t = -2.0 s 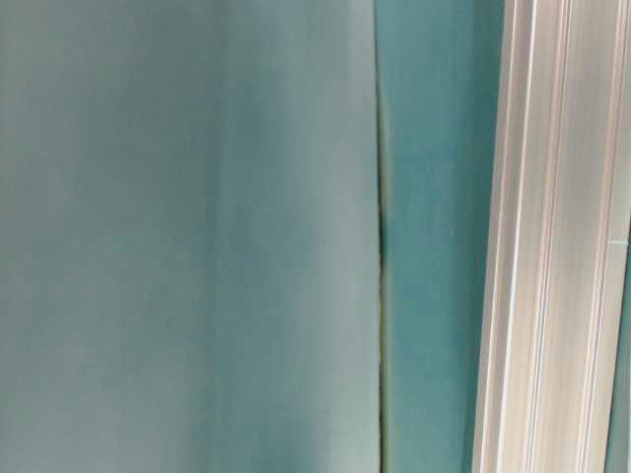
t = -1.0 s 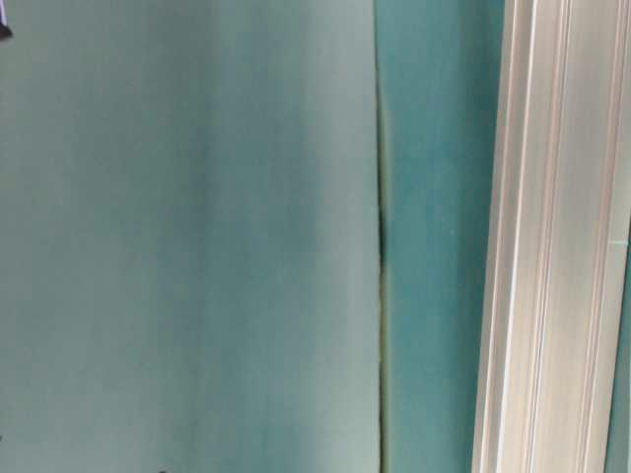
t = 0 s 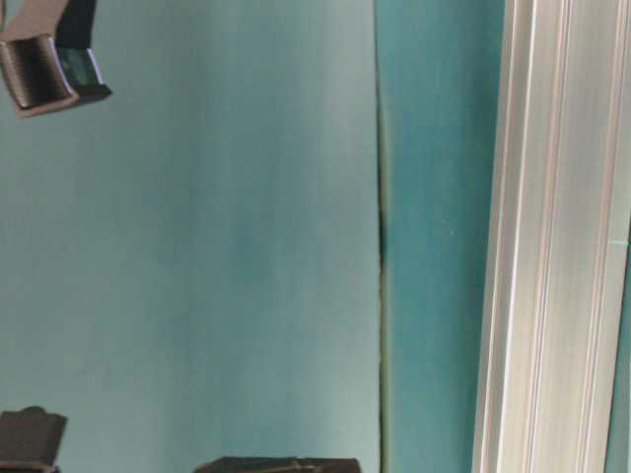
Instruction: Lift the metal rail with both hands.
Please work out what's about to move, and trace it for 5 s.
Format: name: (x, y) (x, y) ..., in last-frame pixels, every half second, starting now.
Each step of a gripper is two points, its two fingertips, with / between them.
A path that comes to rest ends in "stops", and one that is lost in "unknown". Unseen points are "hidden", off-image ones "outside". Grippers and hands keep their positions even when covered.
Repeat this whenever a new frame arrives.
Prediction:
silver metal rail: (558, 238) (558, 238) (558, 238) (558, 238) (558, 238) (559, 238) (537, 240) (422, 247) (307, 253) hidden hidden
left gripper: (360, 469)/(353, 463) (409, 468)/(401, 463) (457, 466)/(449, 462) (503, 468)/(491, 463) (530, 468)/(516, 462) (538, 471)/(524, 466) (542, 471)/(527, 470) outside outside outside outside

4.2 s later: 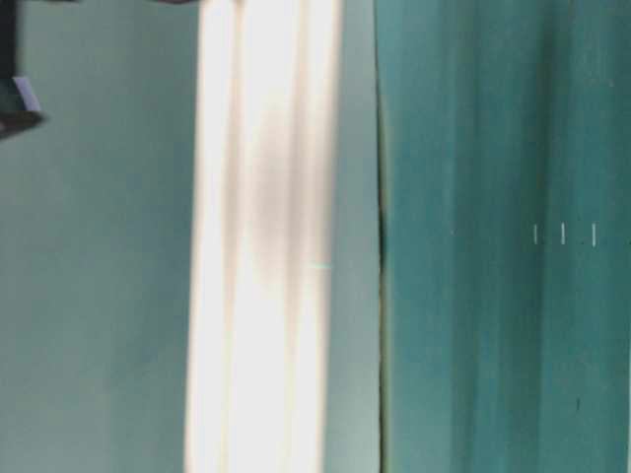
silver metal rail: (261, 256) hidden hidden hidden hidden hidden (156, 241) (274, 239) (422, 237) (494, 241) (533, 243)

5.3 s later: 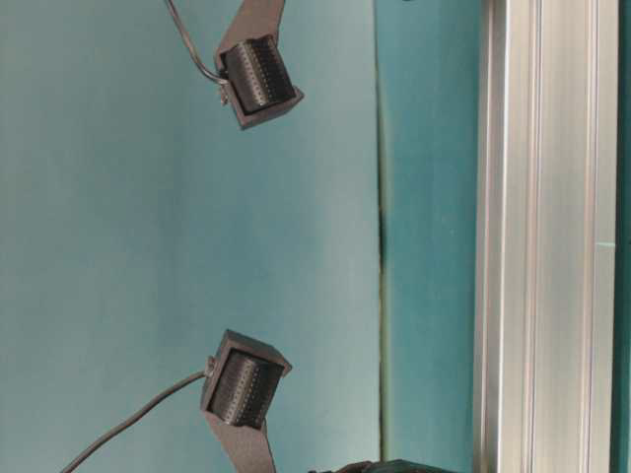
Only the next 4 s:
left gripper: outside outside outside outside (527, 471)/(503, 458) (470, 463)/(456, 459) (298, 471)/(292, 465) outside outside
right gripper: outside outside outside outside outside (470, 8)/(476, 3) (279, 57)/(288, 31) (163, 27)/(174, 13) (93, 6)/(104, 1)

